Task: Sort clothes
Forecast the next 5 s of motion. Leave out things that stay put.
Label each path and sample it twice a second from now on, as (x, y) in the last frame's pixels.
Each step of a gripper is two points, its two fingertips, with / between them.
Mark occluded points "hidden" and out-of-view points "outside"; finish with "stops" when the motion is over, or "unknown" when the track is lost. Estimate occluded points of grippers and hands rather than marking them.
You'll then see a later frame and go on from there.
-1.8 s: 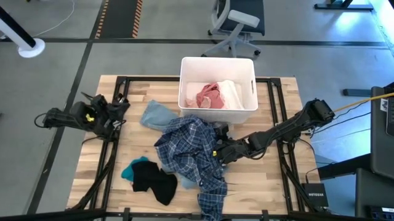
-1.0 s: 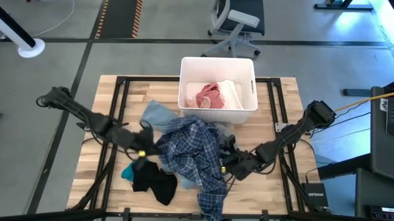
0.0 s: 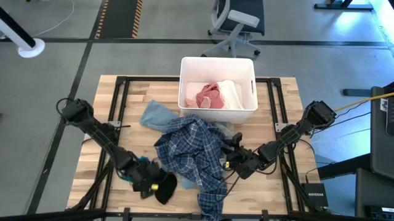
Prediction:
black socks: (155, 182) (153, 168) (152, 158) (152, 158) (152, 158) (152, 158) (154, 160) (155, 162) (154, 164) stops
pale pink sock: hidden hidden hidden hidden hidden hidden hidden hidden hidden (167, 133) (173, 110)
teal sock with tag: (136, 168) (138, 163) (140, 160) (140, 160) (140, 160) (140, 162) (139, 171) (138, 179) (139, 183) stops
teal sock: (130, 172) (132, 165) (132, 159) (132, 159) (132, 159) (131, 162) (130, 171) (128, 180) (127, 183) stops
robot's left gripper: (155, 183)/(155, 183) (161, 146)/(161, 146) (148, 178)/(148, 178) (145, 180)/(145, 180) (142, 175)/(144, 181) (144, 169)/(146, 176) (145, 170)/(146, 171) (143, 189)/(143, 189) (153, 168)/(153, 168) (165, 130)/(165, 131) (176, 85)/(177, 86)
robot's right gripper: (221, 148)/(222, 141) (221, 147)/(221, 141) (221, 149)/(221, 142) (221, 149)/(221, 142) (221, 149)/(221, 142) (221, 149)/(221, 142) (221, 149)/(221, 142) (221, 150)/(221, 143) (220, 149)/(220, 143) (220, 155)/(220, 147) (224, 164)/(225, 155)

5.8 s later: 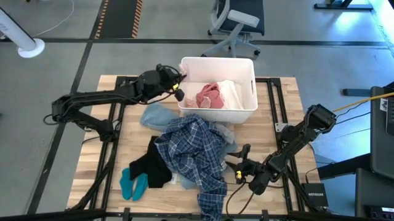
pale pink sock: (182, 72) (189, 91) (197, 100) stops
robot's left gripper: (185, 75)/(186, 76) (185, 75)/(188, 79) (185, 75)/(189, 81) (185, 78)/(188, 85) (189, 83)/(189, 90) (188, 86)/(188, 94) (191, 95)/(191, 104) (191, 99)/(192, 108) (190, 104)/(192, 113) (189, 117)/(189, 125) (180, 116)/(180, 125)

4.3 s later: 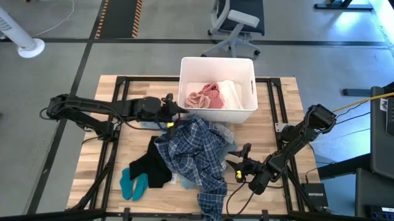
robot's left gripper: (189, 112)/(190, 120) (184, 120)/(184, 129) (176, 114)/(177, 123) (156, 122)/(159, 128) (150, 146)/(152, 153) (154, 153)/(155, 161) (158, 157)/(158, 162) (156, 168)/(156, 168) (164, 170)/(164, 170) (163, 167)/(163, 167) (162, 161)/(162, 168)
robot's right gripper: (227, 161)/(228, 153) (227, 161)/(228, 153) (227, 160)/(228, 152) (225, 155)/(227, 148) (224, 153)/(226, 145) stops

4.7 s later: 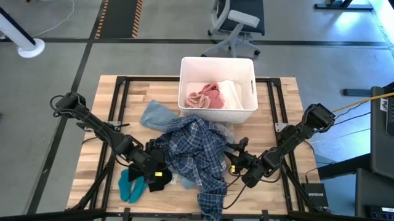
black socks: (151, 168) (152, 168) (152, 168) (153, 168) (153, 169) (157, 171) (160, 172) (164, 169) (166, 156) (174, 139) (186, 118)
teal sock with tag: (138, 188) (138, 188) (138, 188) (137, 189) (137, 189) (139, 189) (141, 189) (146, 188) stops
robot's left gripper: (163, 165)/(163, 167) (158, 163)/(159, 171) (157, 167)/(157, 174) (157, 171)/(157, 177) (158, 172)/(158, 172) (161, 172)/(161, 173) (165, 174)/(165, 174) (170, 166)/(170, 166) (172, 147)/(172, 148) (178, 127)/(178, 128) (188, 107)/(188, 108)

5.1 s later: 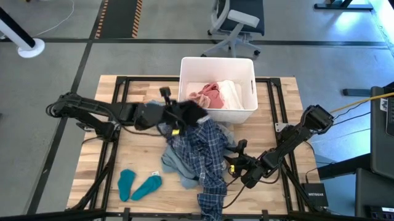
black socks: (189, 114) (191, 97) (193, 80) (195, 102) stops
teal sock with tag: (147, 187) (147, 187) (147, 187) (147, 187) (147, 187) (147, 187) (147, 187) (148, 186) (148, 185) (166, 158) (182, 122)
robot's left gripper: (189, 101)/(190, 102) (194, 67)/(194, 68) (191, 71)/(192, 73) (178, 83)/(182, 91) (164, 121)/(166, 130) (151, 156)/(152, 165) (149, 176)/(151, 184) (151, 178)/(153, 186) (153, 181)/(153, 182) (168, 160)/(168, 160) (185, 119)/(185, 119)

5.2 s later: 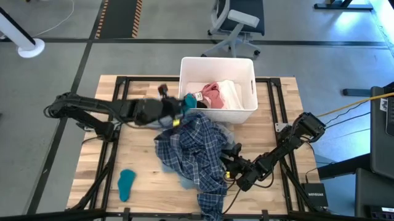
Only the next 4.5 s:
teal sock with tag: (188, 103) (185, 74) (190, 88) (196, 89) stops
robot's left gripper: (188, 100)/(189, 100) (184, 70)/(185, 71) (184, 80)/(188, 86) (169, 100)/(172, 106) (157, 132)/(160, 139) (141, 158)/(143, 165) (135, 172)/(137, 179) (134, 174)/(135, 181) (134, 175)/(135, 179) (136, 181)/(136, 181)

